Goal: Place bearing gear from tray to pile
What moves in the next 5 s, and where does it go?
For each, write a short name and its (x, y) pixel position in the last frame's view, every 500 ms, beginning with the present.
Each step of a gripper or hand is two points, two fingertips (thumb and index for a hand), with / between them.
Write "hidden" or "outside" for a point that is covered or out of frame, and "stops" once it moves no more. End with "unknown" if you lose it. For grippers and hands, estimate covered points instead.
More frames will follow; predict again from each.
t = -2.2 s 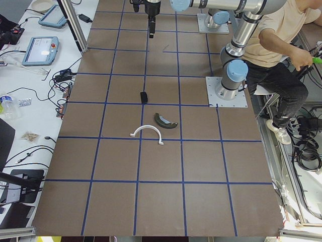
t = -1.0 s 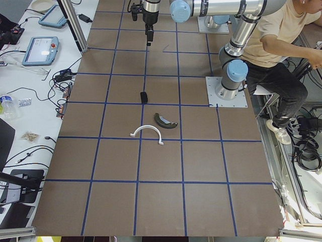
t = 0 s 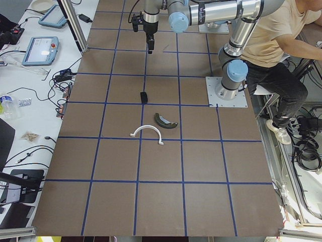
green-handled reacher stick: hidden hidden hidden hidden hidden hidden hidden hidden (311, 62) (302, 67) (283, 78)
hand on the left: outside outside outside outside (320, 62)/(319, 68) (321, 62)/(319, 68) (321, 62)/(319, 68) (319, 62)/(317, 67) (303, 62)/(300, 67) (290, 62)/(287, 67) (280, 62)/(277, 67)
robot's left gripper: (150, 54)/(148, 44) (148, 53)/(146, 43) (148, 42)/(146, 32) (150, 42)/(148, 32) (151, 38)/(149, 28) (153, 34)/(152, 25) (152, 34)/(151, 24) (154, 33)/(155, 23) (152, 37)/(154, 27) (148, 37)/(150, 28) (149, 37)/(151, 28)

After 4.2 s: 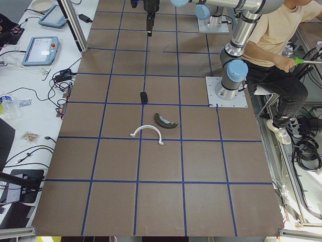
small black bearing gear: hidden hidden hidden hidden hidden hidden hidden hidden hidden (154, 46) (156, 53)
green-handled reacher stick: (311, 62) (293, 72) (274, 83) (262, 90) (268, 88) (271, 84) (272, 80) (271, 80) (274, 83) (277, 86) (277, 82)
hand on the left: (295, 62)/(292, 67) (285, 62)/(282, 67) (275, 62)/(271, 67) (270, 61)/(266, 66) (280, 57)/(276, 62) (282, 57)/(280, 63) (284, 58)/(282, 65) (284, 59)/(282, 65) (277, 64)/(274, 69) (271, 69)/(267, 73) (279, 62)/(275, 66)
hand on the right: outside outside outside (276, 65)/(276, 70) (277, 65)/(278, 70) (282, 64)/(282, 69) (287, 63)/(288, 68) (286, 58)/(285, 65) (288, 57)/(286, 65) (291, 59)/(289, 66) (294, 59)/(291, 66)
robot's right gripper: outside outside outside outside outside outside outside (147, 14)/(147, 12) (148, 32)/(148, 31) (153, 49)/(154, 47) (155, 55)/(156, 53)

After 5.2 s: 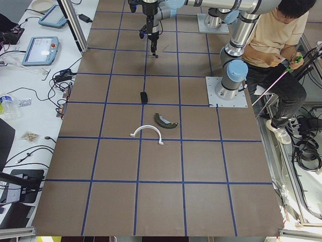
green-handled reacher stick: (278, 80) (280, 77) (282, 75) (281, 74) (281, 74) (283, 78) (283, 80) (279, 85) (271, 91) (269, 89) (269, 89)
hand on the left: (282, 59)/(278, 64) (286, 50)/(282, 55) (289, 42)/(285, 48) (292, 38)/(288, 43) (294, 35)/(291, 40) (294, 35)/(291, 40) (292, 37)/(289, 42) (280, 51)/(278, 56) (261, 76)/(260, 80) (290, 32)/(293, 35) (293, 25)/(298, 27)
hand on the right: (295, 58)/(291, 66) (298, 51)/(294, 57) (300, 45)/(296, 50) (300, 41)/(296, 47) (300, 37)/(296, 44) (301, 38)/(297, 44) (300, 40)/(296, 46) (293, 50)/(290, 56) (280, 68)/(280, 74) (276, 66)/(275, 71) (277, 65)/(276, 71)
robot's left gripper: (150, 39)/(151, 29) (156, 41)/(156, 32) (157, 44)/(156, 36) (162, 49)/(161, 41) (160, 53)/(160, 45) (159, 57)/(159, 49) (158, 59)/(158, 51) (157, 60)/(157, 52) (157, 60)/(156, 54) (156, 58)/(156, 56) (152, 58)/(152, 56)
robot's right gripper: (154, 56)/(155, 51) (149, 42)/(149, 35) (146, 22)/(145, 16) (145, 7)/(141, 2) outside outside outside outside outside outside outside

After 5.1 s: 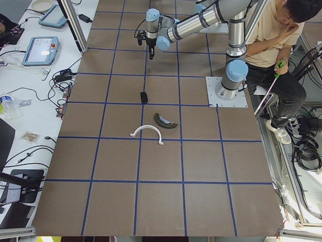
small black bearing gear: (151, 58) (152, 72) (153, 86) (154, 101) stops
small black bearing gear: hidden hidden hidden hidden hidden hidden hidden hidden hidden (153, 45) (158, 50)
hand on the left: (294, 25)/(298, 27) (283, 45)/(285, 48) (272, 66)/(272, 70) (261, 86)/(259, 91) (254, 79)/(252, 84) (248, 72)/(247, 77) outside outside outside outside outside
robot's left gripper: (151, 60)/(151, 58) (150, 80)/(150, 77) (153, 97)/(153, 95) (154, 102)/(155, 100) (155, 105)/(156, 98) (153, 105)/(155, 94) (146, 93)/(148, 83) (147, 62)/(149, 52) (151, 48)/(152, 38) (143, 45)/(145, 35) (144, 44)/(145, 34)
robot's right gripper: outside outside outside outside outside outside (143, 10)/(141, 10) (146, 22)/(144, 22) (149, 35)/(147, 35) (154, 45)/(152, 45) (159, 51)/(157, 51)

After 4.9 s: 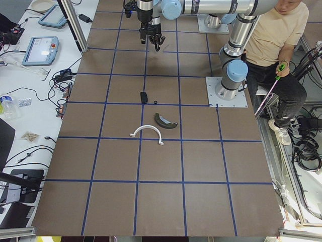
small black bearing gear: (158, 49) (158, 51) (158, 53) (158, 54) (158, 54) (158, 54) (158, 55) (158, 55) (155, 56) (152, 73) (152, 89)
robot's left gripper: (144, 44)/(145, 34) (145, 45)/(146, 35) (146, 47)/(147, 37) (154, 51)/(154, 43) (160, 57)/(159, 49) (159, 59)/(158, 51) (158, 59)/(157, 52) (157, 58)/(157, 56) (155, 57)/(155, 55) (152, 73)/(152, 71) (153, 101)/(153, 98)
robot's right gripper: (159, 50)/(157, 50) (161, 51)/(154, 50) (156, 42)/(147, 39) (153, 18)/(147, 14) (155, 4)/outside outside outside stops

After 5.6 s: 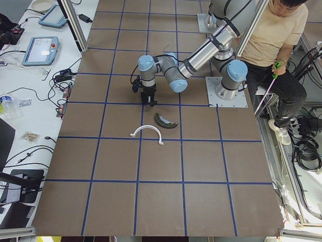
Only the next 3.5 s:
robot's left gripper: (152, 106)/(153, 104) (153, 108)/(154, 102) (149, 104)/(151, 94) (149, 70)/(149, 61) (153, 40)/(154, 31) (150, 38)/(152, 28) stops

